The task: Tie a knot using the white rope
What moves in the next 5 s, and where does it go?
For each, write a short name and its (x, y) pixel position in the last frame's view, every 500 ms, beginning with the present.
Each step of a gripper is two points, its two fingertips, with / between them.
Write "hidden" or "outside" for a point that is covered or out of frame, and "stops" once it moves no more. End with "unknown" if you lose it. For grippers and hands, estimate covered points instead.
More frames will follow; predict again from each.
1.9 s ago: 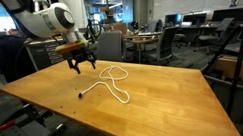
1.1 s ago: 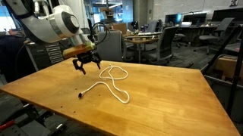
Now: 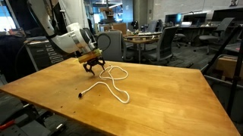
gripper: (104, 70)/(94, 74) (102, 71)/(99, 73) (104, 72)/(103, 73) (102, 70)/(102, 70) (105, 52)/(105, 52) (113, 63)/(113, 63) (112, 68)/(112, 68) (106, 69)/(106, 69) (112, 73)/(110, 73) (116, 70)/(106, 71) (120, 65)/(108, 68)

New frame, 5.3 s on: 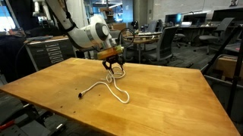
gripper: (122, 70)/(114, 73) (124, 70)/(117, 73) (121, 71)/(119, 72) (118, 71)/(116, 71) (116, 68)/(112, 69) (121, 55)/(110, 59) (132, 63)/(119, 66) (132, 72)/(120, 74) (130, 73)/(121, 74) (127, 75)/(125, 75) (126, 74)/(125, 75)

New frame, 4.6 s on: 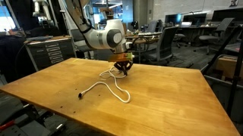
white rope: (112, 82) (111, 82) (109, 82) (106, 82) stops
gripper: (126, 75)/(125, 75) (126, 73)/(124, 73) (114, 60)/(113, 60) (99, 71)/(98, 71) (104, 73)/(97, 72) (112, 65)/(100, 64) (123, 68)/(111, 67) (122, 71)/(112, 71) (119, 72)/(114, 72) (118, 72)/(117, 72) (119, 73)/(114, 72)

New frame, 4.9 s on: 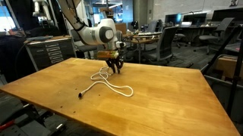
white rope: (106, 82) (106, 82) (106, 82) (106, 82) (106, 82) (106, 80) (105, 76) (104, 72) (101, 70) (101, 70) (111, 71)
gripper: (119, 73)/(115, 73) (117, 72)/(108, 70) (116, 76)/(106, 74) (116, 76)/(111, 75) (114, 76)/(113, 76) (109, 61)/(108, 61) (100, 35)/(99, 35) (91, 25)/(90, 26) (93, 35)/(91, 36) (109, 37)/(107, 37) (132, 33)/(130, 34)

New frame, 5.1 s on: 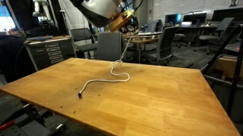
white rope: (113, 71) (120, 76) (125, 78) (128, 79) (128, 79) (128, 79) (128, 79) (128, 79) (129, 79) (128, 79) (119, 76)
gripper: (136, 32)/(134, 33) (145, 40)/(142, 42) (136, 57)/(128, 60) (126, 74)/(113, 78) (116, 81)/(102, 83) (116, 80)/(102, 81) (126, 71)/(112, 72) (131, 71)/(118, 73) (132, 78)/(123, 79) (129, 78)/(127, 78) (110, 68)/(109, 68)

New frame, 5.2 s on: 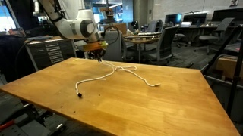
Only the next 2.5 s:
white rope: (113, 74) (90, 69) (90, 66) (90, 49) (92, 53) (94, 66)
gripper: (101, 62)/(99, 62) (80, 48)/(79, 49) (83, 39)/(82, 40) (79, 4)/(78, 5) (83, 8)/(82, 9) (86, 44)/(84, 45)

